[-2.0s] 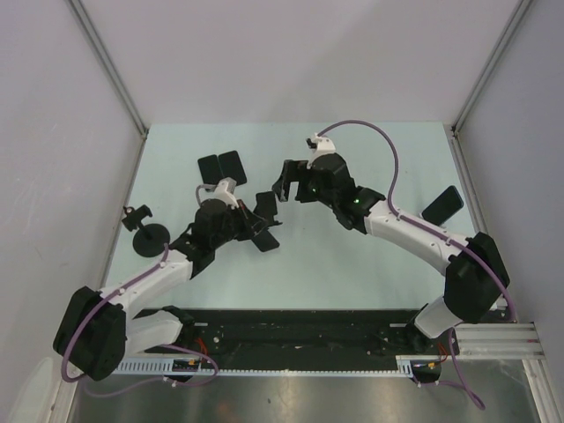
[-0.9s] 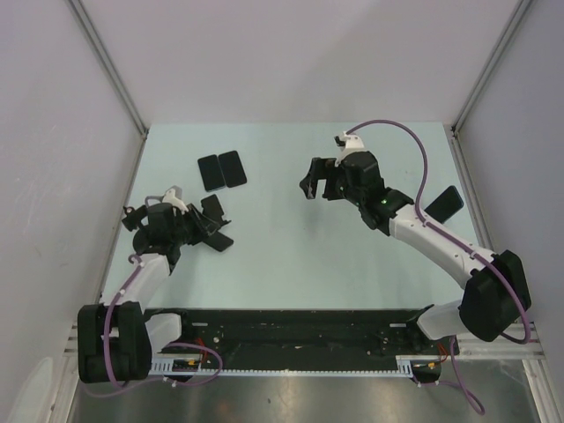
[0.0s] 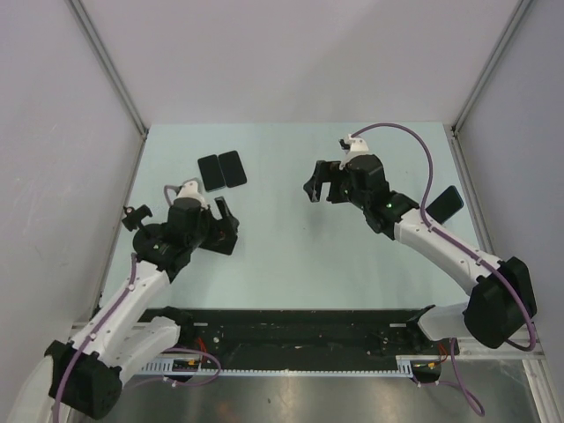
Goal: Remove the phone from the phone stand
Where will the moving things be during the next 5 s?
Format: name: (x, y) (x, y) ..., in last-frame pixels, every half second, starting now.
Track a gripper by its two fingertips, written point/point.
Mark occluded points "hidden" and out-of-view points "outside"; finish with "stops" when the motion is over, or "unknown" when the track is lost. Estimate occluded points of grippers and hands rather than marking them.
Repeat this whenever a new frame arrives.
black folding phone stand: (214, 232) (213, 232) (208, 231) (200, 231) stops
black smartphone: (442, 206) (442, 206) (442, 206) (442, 206) (442, 207) (441, 208) (440, 208) (438, 206) (408, 194) (357, 200) (337, 204)
robot's left gripper: (209, 228)/(236, 221) (240, 235)/(268, 238) (242, 240)/(269, 242) (223, 238)/(250, 237) (250, 215)/(277, 222) (255, 209)/(280, 220) (260, 207)/(285, 221) (265, 208)/(290, 223) (274, 206)/(298, 222) (304, 194)/(326, 216) (306, 197)/(323, 215)
robot's right gripper: (306, 186)/(334, 183) (323, 183)/(352, 183) (332, 183)/(361, 185) (345, 176)/(374, 179) (412, 169)/(443, 182) (455, 188)/(479, 204) (445, 196)/(459, 204) (446, 199)/(449, 201) (424, 187)/(428, 187) (362, 192)/(365, 192) (347, 194)/(348, 193)

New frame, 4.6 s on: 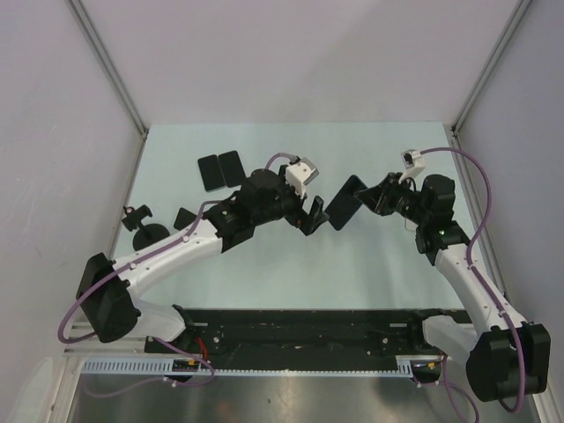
black smartphone: (345, 203) (335, 204) (332, 204) (331, 205) (316, 182) (265, 166) (255, 164) (257, 163) (258, 165) stops
robot's left gripper: (306, 195)/(328, 216) (307, 200)/(322, 217) (317, 216)/(323, 226) (319, 226)/(319, 226) (310, 201)/(310, 201) (268, 183)/(268, 183) (259, 177)/(259, 177) (258, 175)/(261, 173) (254, 177)/(258, 174) (246, 177)/(260, 168) (270, 185)/(288, 178)
robot's right gripper: (357, 193)/(359, 193) (346, 194)/(347, 193) (343, 192)/(344, 191) (343, 195)/(344, 192) (353, 195)/(369, 186) (362, 204)/(384, 198) stops

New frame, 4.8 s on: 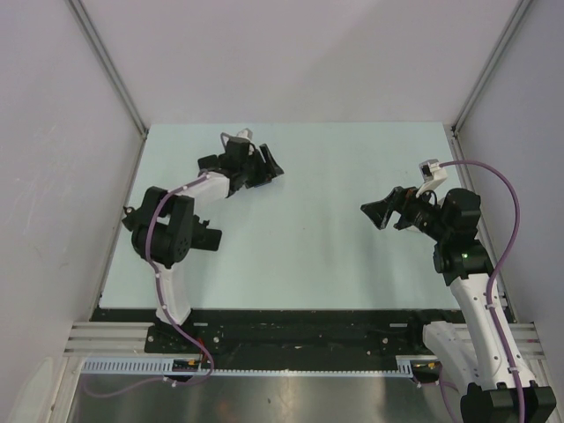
white folding phone stand: (426, 222) (426, 222) (426, 222) (426, 222) (426, 222) (426, 221) (410, 210) (363, 202) (311, 211) (301, 220) hidden
robot's left gripper: (265, 179)/(282, 171) (270, 188)/(288, 181) (265, 181)/(283, 173) (263, 179)/(281, 170) (259, 177)/(279, 169) (257, 176)/(281, 181) (252, 193)/(276, 204) (269, 201)/(291, 220) (278, 203)/(298, 226) (283, 202)/(304, 227) (286, 199)/(310, 222)
robot's right gripper: (363, 205)/(385, 200) (364, 207)/(387, 201) (368, 204)/(393, 201) (407, 191)/(439, 200) (425, 202)/(453, 218) (427, 203)/(446, 220) (437, 211)/(438, 212) (374, 195)/(374, 195) (319, 211)/(319, 211) (310, 218)/(310, 218) (307, 215)/(307, 215)

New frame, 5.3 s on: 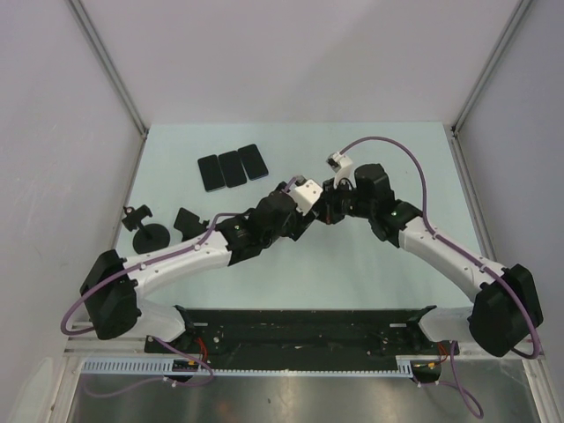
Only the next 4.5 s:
white folding phone stand: hidden hidden (247, 236) (233, 244) (230, 248) stops
robot's left gripper: (287, 201)/(305, 217) (277, 207)/(296, 220) (234, 223)/(255, 227) (223, 231)/(243, 230) (219, 233)/(248, 232) (203, 214)/(234, 213) (147, 215)/(179, 209) (131, 230)/(160, 223) (139, 239)/(169, 231) (147, 242)/(175, 233)
robot's right gripper: (306, 212)/(306, 212) (298, 208)/(315, 202) (308, 203)/(330, 198) (311, 201)/(333, 197) (314, 196)/(336, 192) (345, 179)/(373, 180) (424, 185)/(462, 194) (457, 218)/(498, 231) (456, 233)/(493, 247) (451, 233)/(488, 246)

